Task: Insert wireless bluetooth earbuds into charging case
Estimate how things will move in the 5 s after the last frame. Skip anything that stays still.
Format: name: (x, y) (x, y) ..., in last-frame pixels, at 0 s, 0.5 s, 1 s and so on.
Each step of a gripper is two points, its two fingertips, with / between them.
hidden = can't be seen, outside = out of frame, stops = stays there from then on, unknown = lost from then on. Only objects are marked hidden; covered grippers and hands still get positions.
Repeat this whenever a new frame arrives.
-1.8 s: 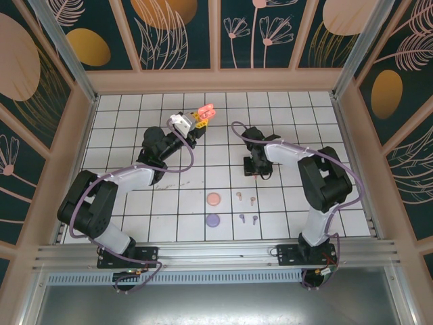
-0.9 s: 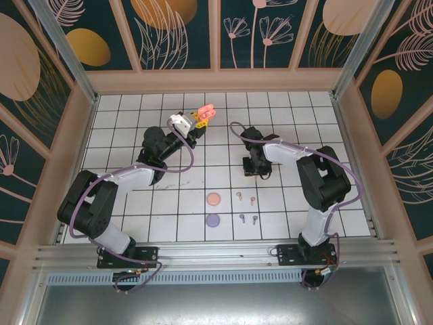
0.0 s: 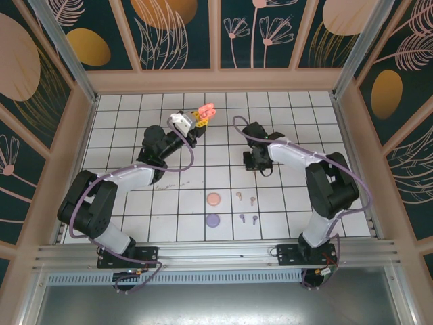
coral rectangular charging case: (206, 112) (208, 106) (210, 102) (213, 99) stops
coral earbud: (255, 171) hidden hidden (223, 94) hidden hidden hidden hidden hidden (219, 101) (219, 102)
robot's left gripper: (204, 114)/(207, 117) (205, 107)/(208, 111) (208, 102)/(211, 106) (210, 100)/(213, 104) stops
robot's right gripper: (250, 166)/(254, 166) (239, 115)/(243, 115) (232, 85)/(236, 84) (227, 83)/(231, 82) (221, 87)/(225, 86) (219, 90)/(223, 88) (217, 93)/(220, 92) (215, 99)/(218, 97) (215, 101)/(222, 97) (214, 106)/(228, 100) (223, 101)/(240, 95)

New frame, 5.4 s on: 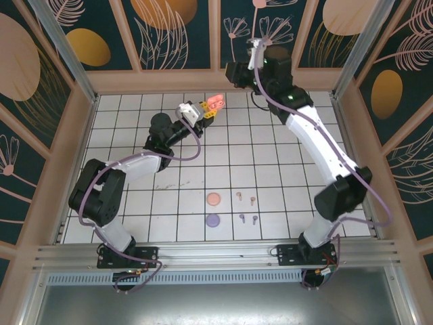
coral rectangular charging case: (215, 103) (218, 109) (220, 112) (223, 117) (225, 122) (228, 127) (224, 132) stops
robot's left gripper: (213, 104)/(216, 108) (215, 110)/(218, 114) (218, 112)/(221, 116) (223, 113)/(226, 115) (226, 127)/(229, 127) (225, 128)/(228, 127) (217, 132)/(225, 131) (200, 127)/(215, 127) (177, 106)/(199, 105) (148, 103)/(172, 94) (142, 111)/(165, 101)
robot's right gripper: (228, 65)/(233, 64) (216, 84)/(217, 84) (220, 102)/(220, 102) (257, 114)/(264, 116) (259, 130)/(267, 133) (257, 128)/(269, 132) (255, 128)/(268, 132) (250, 130)/(266, 135) (221, 160)/(238, 160) (203, 183)/(220, 182) (203, 193)/(220, 192)

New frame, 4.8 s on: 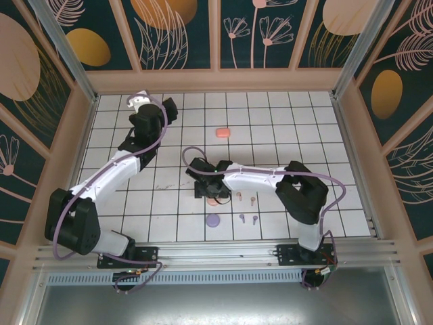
round pink charging case: (214, 199) (214, 199) (214, 199) (214, 195) (214, 187) (221, 167) (228, 143) (227, 139) (225, 135) (223, 132) (219, 133)
robot's left gripper: (142, 110)/(165, 99) (141, 113)/(164, 102) (141, 111)/(163, 99) (142, 112)/(164, 100) (144, 114)/(164, 101) (154, 116)/(175, 107) (174, 126)/(193, 124) (188, 129)/(201, 128) (192, 129)/(202, 129) (197, 132)/(204, 132) (207, 133)/(210, 133)
robot's right gripper: (201, 192)/(218, 190) (203, 195)/(220, 195) (204, 197)/(221, 197) (209, 197)/(220, 197) (208, 193)/(218, 193) (218, 160)/(228, 162) (226, 136)/(235, 140) (224, 134)/(233, 138) (225, 129)/(233, 133) (221, 122)/(228, 129) (217, 126)/(224, 133)

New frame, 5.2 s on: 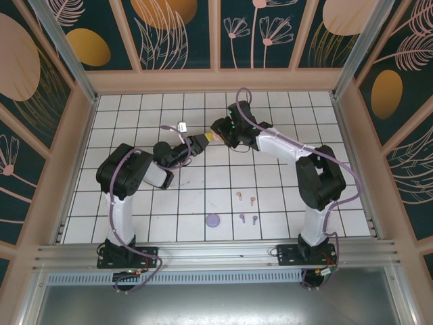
round pink charging case: (217, 134) (214, 132) (214, 132) (214, 132) (214, 131) (217, 130) (222, 130) (226, 134) stops
robot's left gripper: (209, 134)/(212, 133) (212, 133)/(214, 133) (212, 132)/(214, 132) (212, 131)/(213, 131) (213, 130)/(214, 131) (215, 129)/(217, 130) (221, 128)/(222, 129) (226, 133)/(227, 134) stops
robot's right gripper: (214, 128)/(220, 135) (211, 127)/(218, 133) (209, 127)/(216, 133) (210, 126)/(217, 133) (215, 112)/(225, 124) (240, 115)/(251, 125) (246, 119)/(260, 123) (240, 128)/(252, 126) (234, 133)/(244, 131) stops

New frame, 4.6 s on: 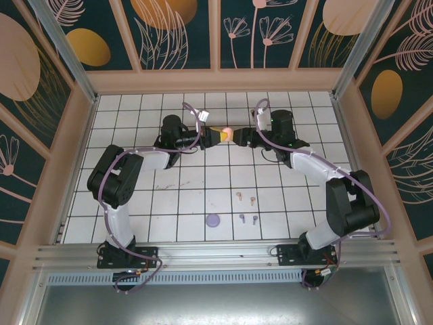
robot's right gripper: (232, 134)/(241, 132) (235, 132)/(243, 131) (238, 133)/(247, 132) (240, 128)/(249, 129) (237, 131)/(246, 130) (236, 132)/(244, 131) (236, 132)/(242, 131) (235, 134)/(241, 132) (237, 130)/(243, 129) stops

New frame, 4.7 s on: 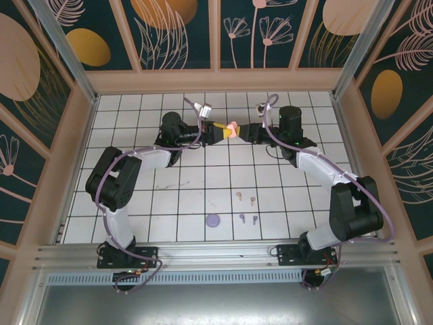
round pink charging case: (232, 130) (232, 129) (232, 129) (234, 126) (236, 122) (238, 118) (233, 119) (223, 124) (219, 127) stops
robot's left gripper: (232, 129)/(232, 130) (232, 129)/(233, 130) (232, 128)/(232, 129) (228, 124)/(233, 129) (209, 114)/(219, 122) (207, 100)/(218, 112) (214, 117)/(220, 127) (215, 124)/(220, 131) (215, 125)/(219, 131) (216, 129)/(219, 134) (217, 130)/(219, 133)
robot's right gripper: (237, 129)/(241, 128) (237, 130)/(238, 129) (237, 129)/(237, 129) (240, 128)/(240, 128) (242, 116)/(242, 116) (245, 114)/(245, 113) (244, 119)/(244, 119) (229, 122)/(229, 122) (224, 126)/(225, 125) stops

